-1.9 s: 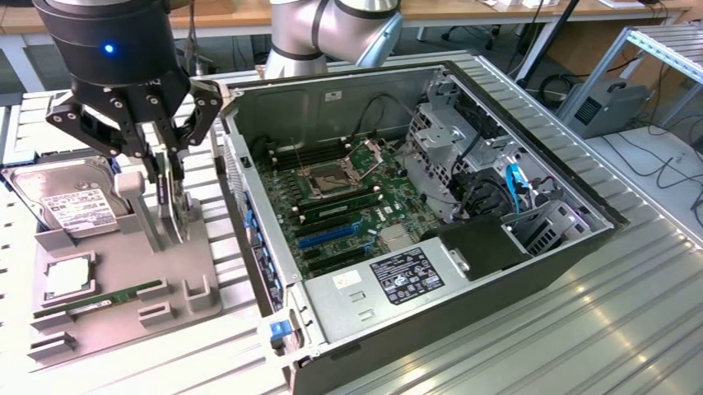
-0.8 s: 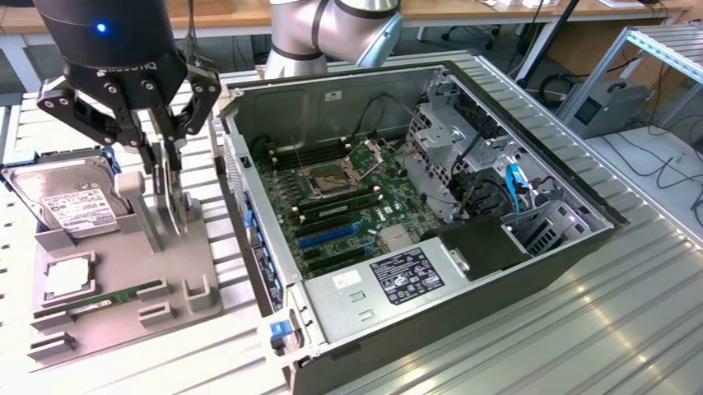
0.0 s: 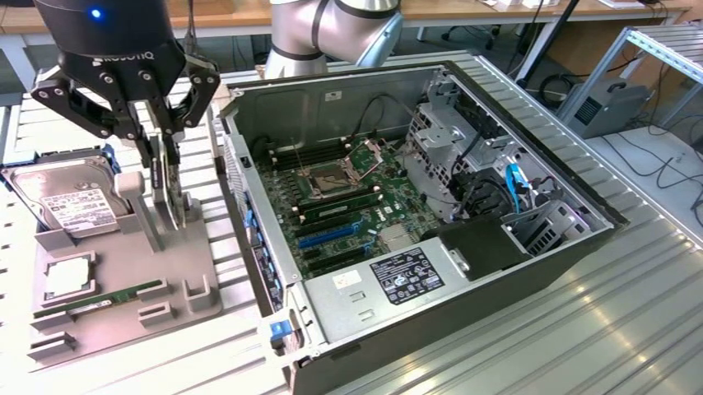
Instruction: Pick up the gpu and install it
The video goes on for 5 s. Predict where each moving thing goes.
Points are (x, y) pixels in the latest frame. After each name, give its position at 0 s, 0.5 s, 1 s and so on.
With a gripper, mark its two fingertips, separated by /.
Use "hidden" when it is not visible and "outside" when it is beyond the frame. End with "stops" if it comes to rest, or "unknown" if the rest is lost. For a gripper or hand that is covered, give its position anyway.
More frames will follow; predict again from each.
graphics card: (166, 183) (164, 179) (163, 174) (162, 169) (160, 163) (158, 158) (155, 153) (153, 147) (151, 141) (149, 136) (147, 130)
gripper: (173, 158)/(153, 161) (171, 153)/(151, 156) (169, 148)/(150, 151) (168, 143)/(148, 146) (167, 138)/(146, 141) (165, 133)/(144, 136) (163, 128)/(142, 130) (162, 122)/(140, 125) (160, 116)/(138, 119) (158, 110)/(136, 113) (156, 104)/(134, 107)

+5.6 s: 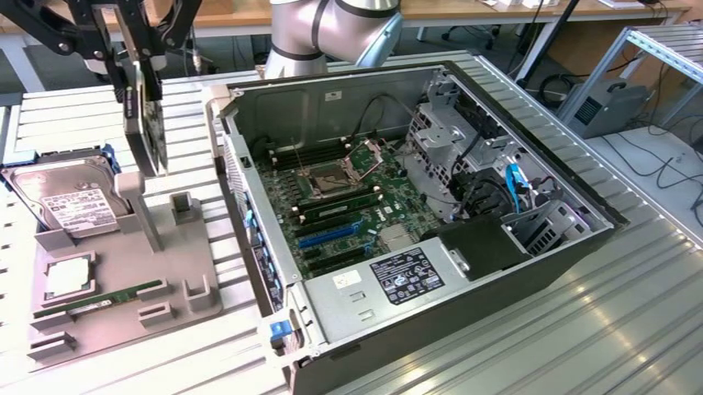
graphics card: (145, 123) (142, 116) (139, 111) (137, 105) (135, 98) (133, 92) (131, 85) (129, 81) (126, 73) (123, 66) (121, 59)
gripper: (153, 95)/(130, 97) (151, 89)/(128, 91) (150, 82)/(126, 84) (147, 75)/(123, 77) (145, 67)/(120, 69) (143, 60)/(117, 61) (141, 53)/(115, 55) (139, 47)/(112, 48) (137, 41)/(110, 42) (135, 35)/(108, 36) (133, 29)/(105, 30)

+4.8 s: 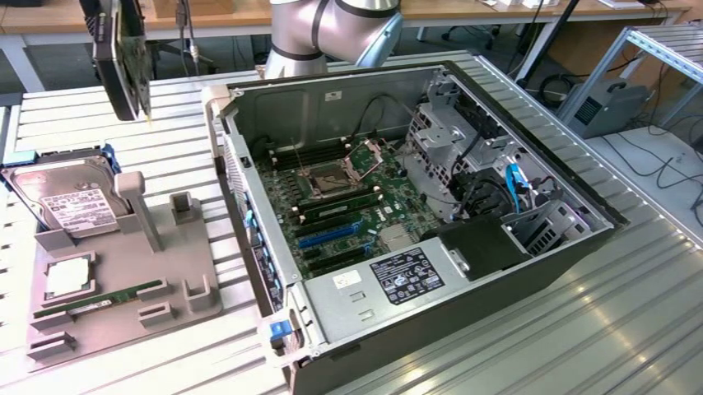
graphics card: (122, 61) (119, 55) (117, 49) (114, 42) (112, 35) (109, 28) (107, 20) (104, 12) (102, 9) (99, 6) (97, 3)
gripper: (134, 31)/(106, 32) (132, 25)/(104, 26) (130, 18)/(102, 19) (128, 12)/(99, 13) (125, 4)/(96, 4) outside outside outside outside outside outside

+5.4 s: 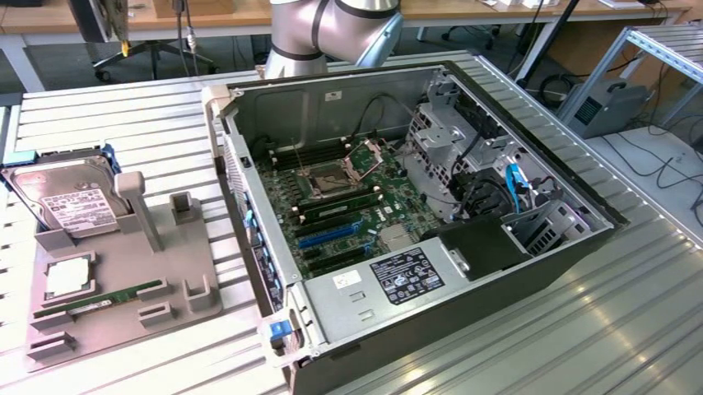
graphics card: (96, 0) (96, 0) (104, 4) (125, 12) (163, 25) (199, 36) (235, 46) (272, 56) (305, 66) (333, 73) (361, 80)
gripper: outside outside outside outside outside (205, 2)/(177, 2) (246, 18)/(221, 18) (278, 29)/(255, 30) (305, 39)/(284, 40) (336, 49)/(317, 51) (361, 58)/(343, 59)

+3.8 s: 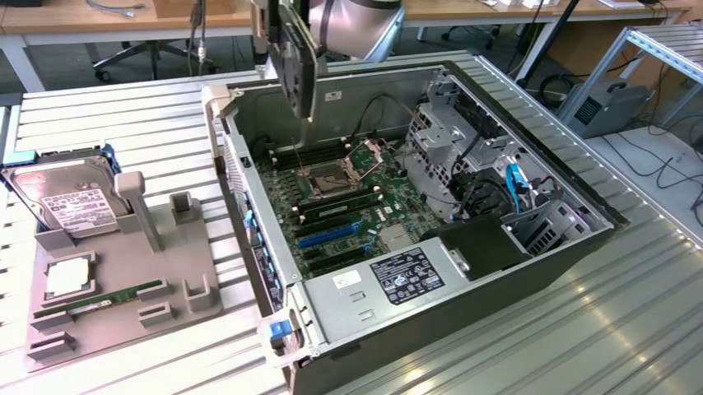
graphics card: (293, 63) (322, 70) (350, 77) (375, 84) (392, 88) (410, 92) (428, 95) (440, 97) (443, 97) (443, 96) (438, 94)
gripper: (295, 35)/(273, 36) (326, 46)/(306, 47) (352, 55)/(334, 56) (373, 62)/(356, 63) (393, 69)/(377, 70) (410, 75)/(395, 76) (426, 81)/(412, 82) (441, 85)/(428, 87) (446, 85)/(433, 87) (445, 85)/(432, 86) (441, 80)/(428, 82)

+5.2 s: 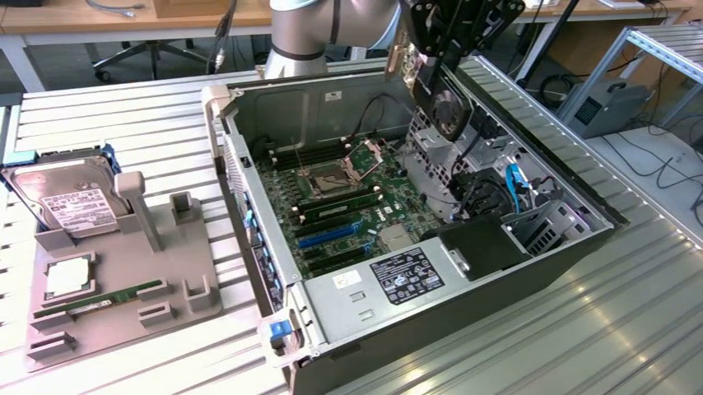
graphics card: (436, 93) (431, 95) (427, 97) (424, 99) (422, 101) stops
gripper: (441, 81)/(428, 82) (438, 85)/(425, 86) (432, 87)/(419, 88) (428, 89)/(416, 90) (426, 93)/(414, 94) (425, 96)/(413, 98) stops

